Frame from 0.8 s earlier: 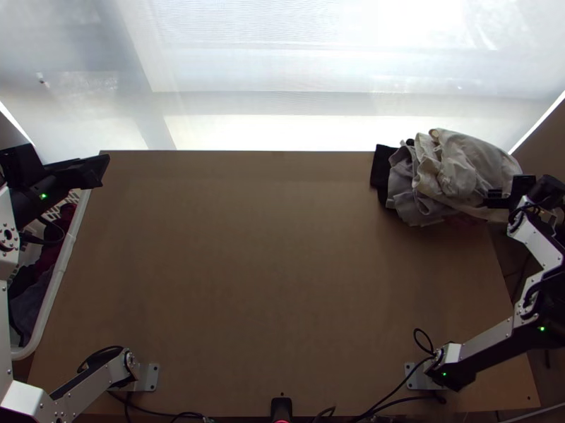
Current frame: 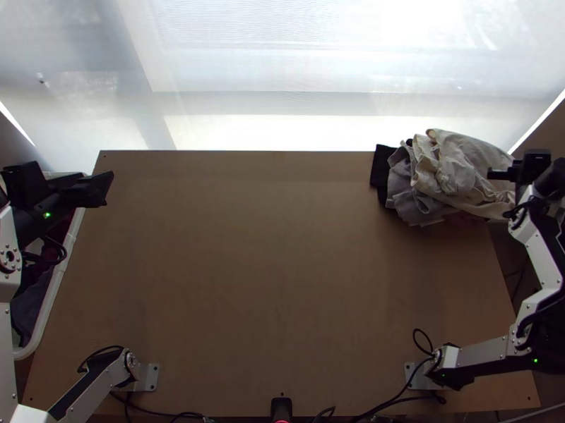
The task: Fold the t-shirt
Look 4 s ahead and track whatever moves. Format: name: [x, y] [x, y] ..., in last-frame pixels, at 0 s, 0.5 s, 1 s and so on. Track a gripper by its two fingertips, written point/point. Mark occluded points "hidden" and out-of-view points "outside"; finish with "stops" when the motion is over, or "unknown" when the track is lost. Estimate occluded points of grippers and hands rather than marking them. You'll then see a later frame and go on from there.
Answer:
robot's left gripper: [86, 177]/[118, 175] [88, 191]/[121, 190] [87, 195]/[120, 194] [82, 189]/[116, 188] [109, 199]/[143, 206] [141, 233]/[173, 246] [149, 255]/[179, 270] [151, 261]/[180, 277] [151, 262]/[180, 278]
robot's right gripper: [522, 148]/[524, 148] [470, 148]/[470, 148] [431, 159]/[445, 159] [425, 157]/[457, 153] [453, 167]/[500, 162] [433, 232]/[476, 229] [421, 257]/[460, 252] [421, 262]/[460, 257] [421, 262]/[460, 258]

